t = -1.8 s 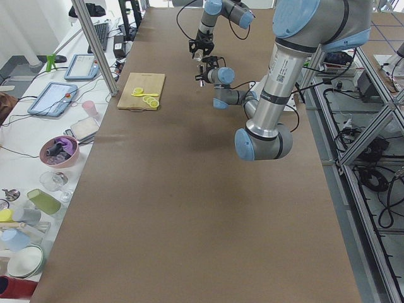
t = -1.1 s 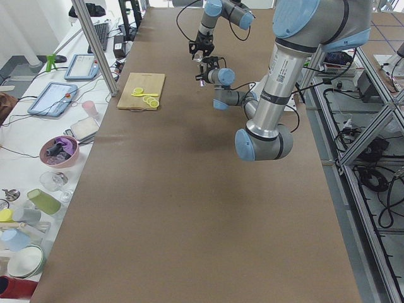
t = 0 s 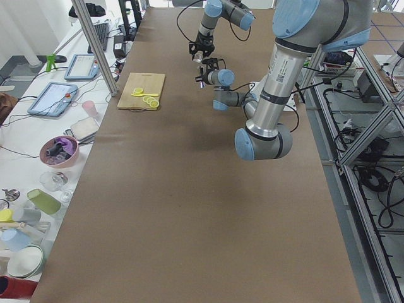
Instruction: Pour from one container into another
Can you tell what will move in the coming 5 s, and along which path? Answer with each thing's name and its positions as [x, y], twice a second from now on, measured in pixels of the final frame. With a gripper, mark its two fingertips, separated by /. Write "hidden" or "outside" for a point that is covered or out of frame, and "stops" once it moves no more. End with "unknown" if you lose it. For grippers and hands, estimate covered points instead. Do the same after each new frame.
small clear glass cup: [198, 57] [199, 57] [199, 56] [200, 56] [196, 49] [192, 43] [188, 36] [185, 28] stops
steel jigger: [201, 78] [201, 78] [201, 78] [201, 78] [199, 79] [198, 79] [191, 83] [182, 88] [177, 94] [174, 101] [174, 102]
robot's left gripper: [198, 79]/[201, 78] [198, 79]/[201, 79] [198, 79]/[201, 79] [198, 80]/[201, 79] [198, 81]/[201, 80] [197, 81]/[200, 80] [188, 81]/[191, 81] [178, 88]/[181, 88] [170, 98]/[173, 97] [170, 103]/[174, 102] [169, 103]/[173, 102]
robot's right gripper: [201, 63]/[193, 62] [201, 62]/[194, 61] [203, 63]/[195, 62] [202, 62]/[195, 61] [200, 55]/[193, 54] [196, 50]/[188, 48] [193, 41]/[186, 40] [189, 35]/[182, 34] stops

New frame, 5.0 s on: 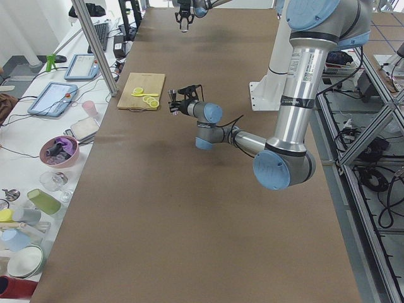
small clear glass cup: [184, 27] [185, 26] [185, 25] [186, 29] [186, 33] [188, 38] [191, 43] [194, 44] [197, 46] stops
steel jigger: [174, 102] [176, 101] [178, 99] [186, 107] [196, 118] [197, 125] [197, 128] [195, 125] [193, 122] [189, 122] [185, 124]
robot's left gripper: [169, 104]/[173, 102] [166, 102]/[169, 100] [172, 100]/[174, 99] [178, 108]/[180, 106] [191, 121]/[193, 118] [194, 128]/[196, 125] [194, 131]/[195, 128] [193, 129]/[195, 126] [190, 125]/[192, 123] [184, 121]/[186, 119] [180, 125]/[181, 122]
robot's right gripper: [188, 33]/[181, 32] [188, 33]/[182, 32] [188, 31]/[182, 30] [186, 35]/[180, 32] [187, 39]/[181, 37] [189, 44]/[183, 42] [192, 48]/[187, 47] [196, 51]/[191, 49] [199, 52]/[193, 51] stops

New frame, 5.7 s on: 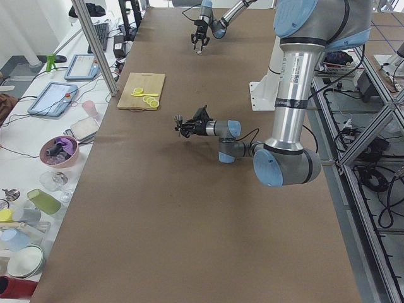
robot's right gripper: [201, 53]/[195, 52] [201, 54]/[195, 52] [201, 54]/[195, 52] [201, 54]/[195, 52] [201, 54]/[195, 52] [203, 52]/[193, 50] [202, 49]/[192, 46] [196, 37]/[186, 34] [188, 25]/[181, 21] [185, 17]/[182, 12] [187, 12]/[187, 7]

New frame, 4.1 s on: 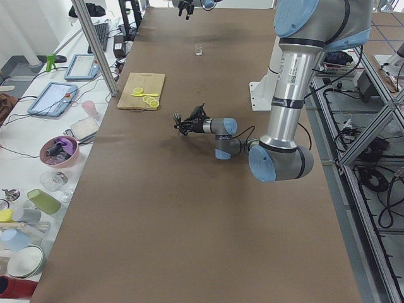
robot's left gripper: [175, 127]/[176, 124] [175, 126]/[176, 124] [175, 127]/[177, 124] [175, 127]/[177, 124] [174, 128]/[178, 123] [174, 130]/[181, 121] [175, 128]/[183, 119] [180, 126]/[188, 117] [184, 120]/[193, 111] [184, 114]/[193, 106] [176, 102]/[185, 96]
robot's right gripper: [187, 22]/[180, 19] [185, 15]/[183, 10] [188, 11]/[188, 6] [193, 10]/[194, 5] [195, 9]/[198, 4] stops

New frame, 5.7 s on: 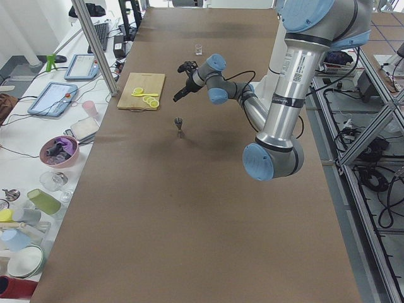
robot's left gripper: [174, 101]/[185, 95] [171, 111]/[182, 102] [179, 143]/[186, 128] [182, 185]/[181, 166] [182, 225]/[180, 203] [184, 234]/[182, 211] [183, 221]/[181, 198] [184, 221]/[182, 198] [188, 224]/[185, 201] stops

